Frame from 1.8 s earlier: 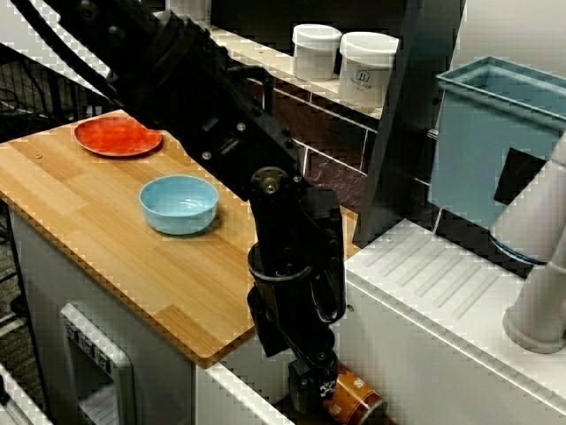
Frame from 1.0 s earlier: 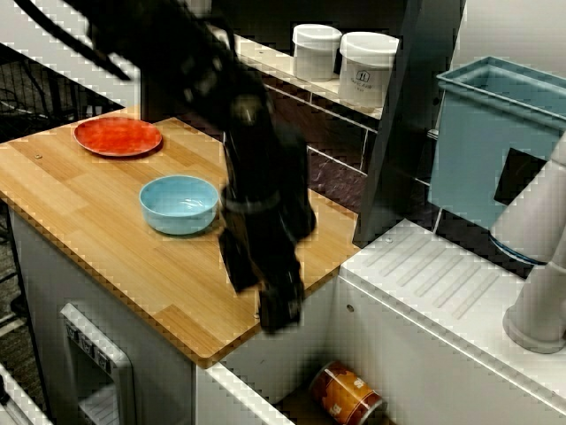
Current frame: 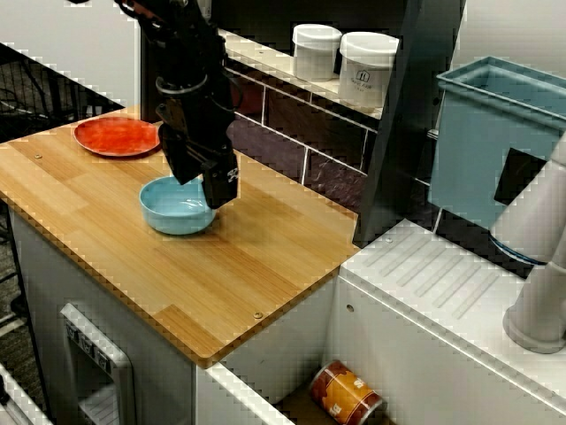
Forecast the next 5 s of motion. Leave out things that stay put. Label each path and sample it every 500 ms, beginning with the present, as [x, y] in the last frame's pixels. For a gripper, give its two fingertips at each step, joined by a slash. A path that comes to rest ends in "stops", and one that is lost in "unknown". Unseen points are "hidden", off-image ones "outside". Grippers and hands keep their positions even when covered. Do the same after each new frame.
light blue bowl: [180, 205] [184, 206] [204, 215] [251, 228] [270, 247] [259, 246] [249, 245] [238, 245] [236, 244] [233, 243] [210, 233]
black robot gripper: [183, 181]/[217, 206] [174, 210]/[208, 239] [206, 221]/[248, 267] [259, 238]/[304, 280] [278, 274]/[321, 314] [263, 264]/[306, 298] [248, 253]/[292, 282] [233, 242]/[277, 266] [237, 247]/[276, 275] [242, 256]/[271, 284] [227, 251]/[241, 263]

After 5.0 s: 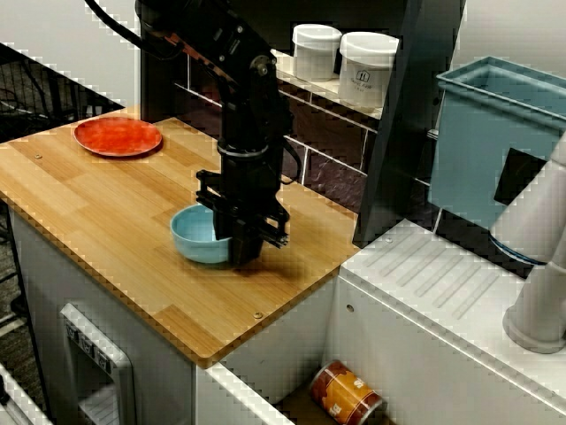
light blue bowl: [210, 233] [140, 210] [92, 188] [60, 169] [69, 168] [74, 168] [74, 168] [74, 168] [74, 168] [76, 170] [108, 199]
black robot gripper: [227, 251]/[241, 263] [158, 223]/[170, 234] [110, 198]/[122, 209] [76, 178]/[89, 187] [75, 174]/[104, 191] [84, 162]/[120, 178] [62, 140]/[95, 155] [48, 137]/[77, 152] [46, 147]/[72, 164] [47, 159]/[67, 175] [85, 186]/[95, 197]

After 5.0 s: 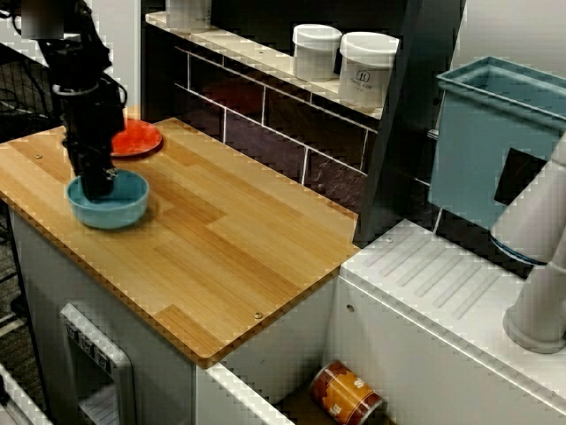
light blue bowl: [108, 199] [171, 226] [197, 252] [207, 263] [207, 264] [207, 264] [207, 264] [207, 264] [207, 264] [207, 264] [224, 251]
black robot gripper: [85, 186]/[95, 197] [146, 210]/[155, 221] [171, 234]/[180, 246] [174, 236]/[192, 251] [177, 227]/[204, 251] [184, 221]/[216, 253] [186, 236]/[205, 256] [185, 244]/[194, 252] [192, 255]/[200, 262] [202, 269]/[211, 276] [226, 258]/[235, 264]

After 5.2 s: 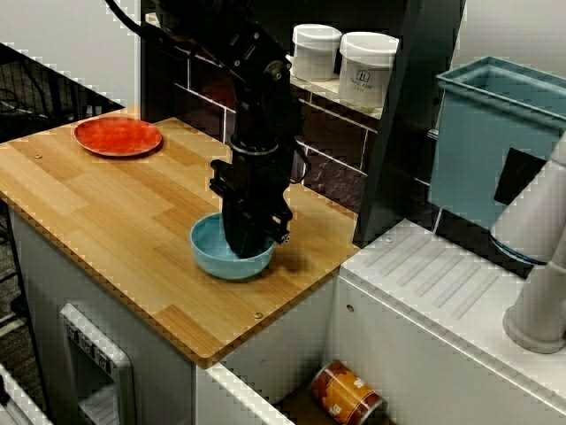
light blue bowl: [233, 245] [242, 234] [232, 225] [201, 213] [169, 201] [153, 187] [138, 173] [122, 162] [101, 166] [73, 174] [69, 180]
black robot gripper: [237, 251]/[246, 257] [246, 228]/[255, 234] [226, 216]/[235, 222] [187, 206]/[196, 212] [149, 196]/[157, 202] [133, 183]/[141, 189] [118, 170]/[126, 175] [103, 161]/[111, 166] [81, 168]/[90, 173] [53, 179]/[62, 183] [48, 184]/[57, 189]

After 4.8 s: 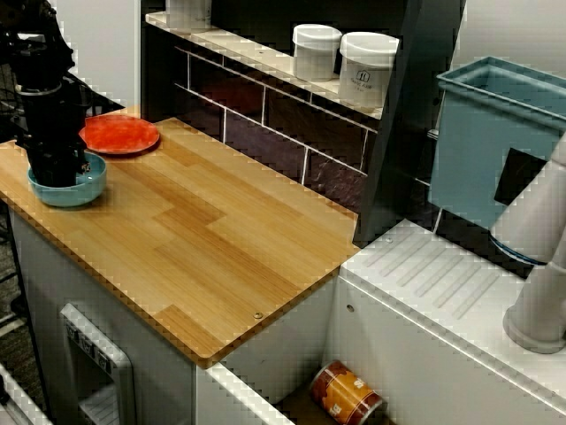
light blue bowl: [68, 179] [77, 183] [109, 196] [137, 221] [167, 243] [183, 255] stops
black robot gripper: [47, 183]/[56, 188] [58, 188]/[67, 192] [103, 200]/[112, 205] [138, 227]/[148, 233] [169, 251]/[179, 257] [180, 260]/[192, 266] [161, 236]/[181, 247] [142, 212]/[170, 228] [123, 188]/[159, 209] [104, 188]/[141, 206] [120, 198]/[155, 217]

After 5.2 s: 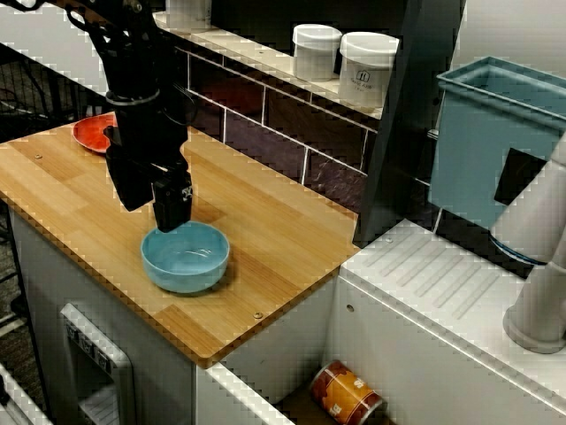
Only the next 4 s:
light blue bowl: [186, 257] [186, 257] [186, 257] [168, 242] [150, 227] [133, 208] [102, 182] [85, 176] [81, 174]
black robot gripper: [134, 208]/[169, 229] [133, 223]/[168, 247] [133, 237]/[168, 264] [123, 225]/[149, 245] [114, 214]/[129, 225] [101, 196]/[111, 205] [73, 172]/[83, 181] [54, 161]/[74, 170] [60, 151]/[94, 166]

